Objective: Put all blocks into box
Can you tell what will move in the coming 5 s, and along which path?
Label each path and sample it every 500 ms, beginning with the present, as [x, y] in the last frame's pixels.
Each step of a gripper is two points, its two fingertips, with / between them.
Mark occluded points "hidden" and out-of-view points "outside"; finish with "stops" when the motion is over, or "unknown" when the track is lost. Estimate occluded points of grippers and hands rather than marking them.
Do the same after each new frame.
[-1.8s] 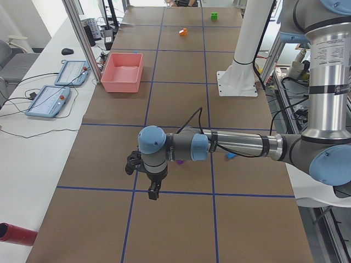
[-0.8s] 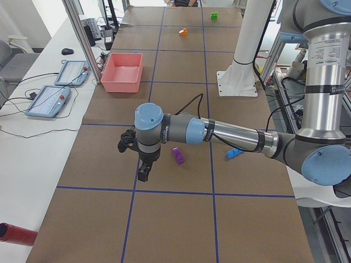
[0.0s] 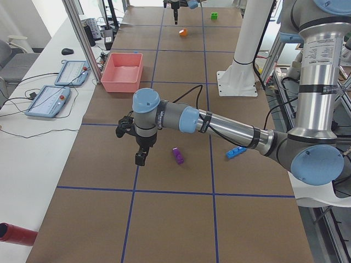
orange block: [183, 32] [183, 32] [182, 32] [182, 32] [177, 23] [168, 14] [160, 13] [152, 15] [144, 21] [132, 39] [127, 48]
robot's left gripper: [142, 165]/[150, 148] [143, 163]/[150, 146] [142, 162]/[150, 145] [142, 161]/[150, 144] [153, 158]/[160, 142] [166, 161]/[175, 148] [172, 156]/[184, 147] [173, 154]/[186, 145] [170, 156]/[183, 148] [172, 158]/[185, 150] [174, 161]/[186, 153]
robot's right gripper: [177, 24]/[177, 20] [181, 32]/[181, 28] [185, 35]/[185, 31] [185, 34]/[185, 33] [180, 25]/[180, 24] [170, 15]/[170, 14] [159, 12]/[160, 11] [150, 18]/[152, 17] [140, 31]/[141, 29] [134, 42]/[135, 40] [129, 52]/[130, 50]

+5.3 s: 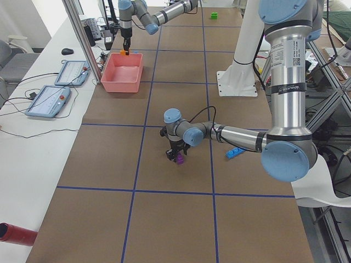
orange block: [124, 53] [129, 69] [131, 76] [131, 76] [131, 76] [131, 76] [131, 76] [131, 75] [132, 75] stops
purple block: [178, 156] [179, 155] [166, 132] [143, 96] [126, 68] [122, 57] [124, 55] [125, 57] [124, 67] [123, 77] [122, 80]
robot's left gripper: [175, 161]/[185, 155] [179, 158]/[183, 154] [173, 140]/[176, 136] [149, 106]/[151, 101] [128, 69]/[130, 64] [127, 61]/[128, 57] [129, 59]/[129, 55] [129, 60]/[129, 56] [127, 62]/[128, 58] [127, 63]/[128, 58] [128, 63]/[130, 53]
robot's right gripper: [128, 55]/[129, 53] [123, 55]/[126, 50] [121, 39]/[125, 34] [130, 28]/[131, 23] [137, 36]/[138, 31] [136, 48]/[136, 42] [136, 54]/[135, 48] [136, 57]/[135, 52] [136, 56]/[135, 53] [132, 49]/[132, 47] [123, 36]/[124, 35]

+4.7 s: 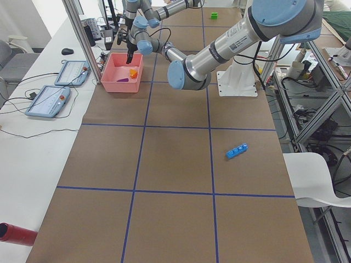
small blue block: hidden hidden hidden [122, 58] [124, 64] [127, 71] [128, 75] stops
robot's left gripper: [128, 64]/[129, 55] [129, 64]/[131, 55] [137, 81]/[141, 71] [160, 105]/[164, 95] [187, 130]/[185, 117] [214, 146]/[208, 133] [234, 148]/[227, 136] [240, 152]/[233, 140] [243, 155]/[237, 144] [242, 154]/[239, 148] [241, 147]/[239, 143]
robot's right gripper: [129, 43]/[129, 41] [121, 37]/[122, 35] [120, 51]/[121, 49] [120, 58]/[122, 53] [121, 56]/[123, 50] [128, 51]/[129, 45] [141, 35]/[142, 30] [154, 29]/[154, 24] [161, 25]/[160, 19] [164, 21]/[163, 15] [167, 16]/[166, 10]

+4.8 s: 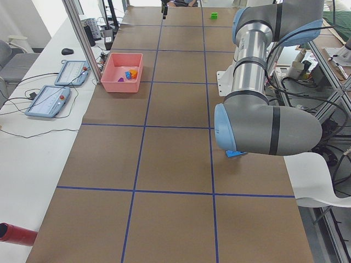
long blue block: [236, 152] [229, 139] [220, 124] [205, 107] [181, 81] [166, 66] [159, 61] [151, 56] [142, 53] [131, 51] [125, 53]
green block: [214, 16] [214, 16] [214, 16] [214, 16] [214, 16] [214, 16] [214, 16] [214, 16] [213, 16] [212, 16] [206, 13]
robot's left gripper: [241, 150]/[239, 146] [238, 139]/[236, 135] [225, 124]/[222, 120] [205, 103]/[203, 99] [182, 77]/[180, 73] [169, 65]/[168, 61] [164, 61]/[163, 57] [155, 56]/[153, 52] [144, 54]/[143, 51] [132, 52]/[130, 49] [129, 54]/[127, 50]
robot's right gripper: [166, 18]/[164, 12] [172, 11]/[170, 5] [182, 7]/[180, 2] [192, 8]/[190, 3] [202, 13]/[200, 8] [208, 16]/[206, 11] [210, 17]/[209, 13] [213, 18]/[211, 14] [213, 19]/[212, 17] [212, 19]/[212, 18] [207, 16]/[206, 16]

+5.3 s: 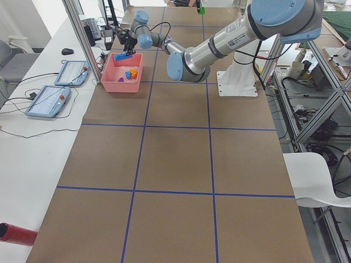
long blue block: [123, 56] [123, 64] [123, 71] [122, 72] [120, 73] [119, 72] stops
green block: [201, 10] hidden hidden hidden hidden hidden hidden [132, 79] stops
robot's left gripper: [127, 56]/[125, 52] [130, 57]/[127, 47] [130, 53]/[126, 43] [125, 66]/[124, 56] [128, 89]/[129, 78] [136, 104]/[137, 93] [140, 112]/[141, 101] [141, 133]/[146, 121] [132, 164]/[140, 148] [135, 186]/[145, 168] [141, 197]/[150, 179]
robot's right gripper: [200, 13]/[200, 12] [177, 2]/[177, 1] outside [143, 14]/[145, 12] [126, 39]/[128, 37] [124, 55]/[125, 53] [123, 57]/[125, 52] [127, 38]/[126, 31] [140, 21]/[138, 16] [158, 20]/[157, 15] [164, 16]/[164, 11]

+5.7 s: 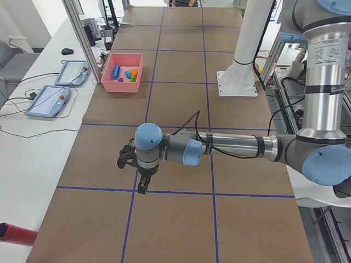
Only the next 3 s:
robot's left gripper: [145, 190]/[151, 171] [147, 192]/[153, 173] [149, 195]/[155, 176] stops
robot's right gripper: [172, 7]/[172, 3] [178, 2]/outside stops

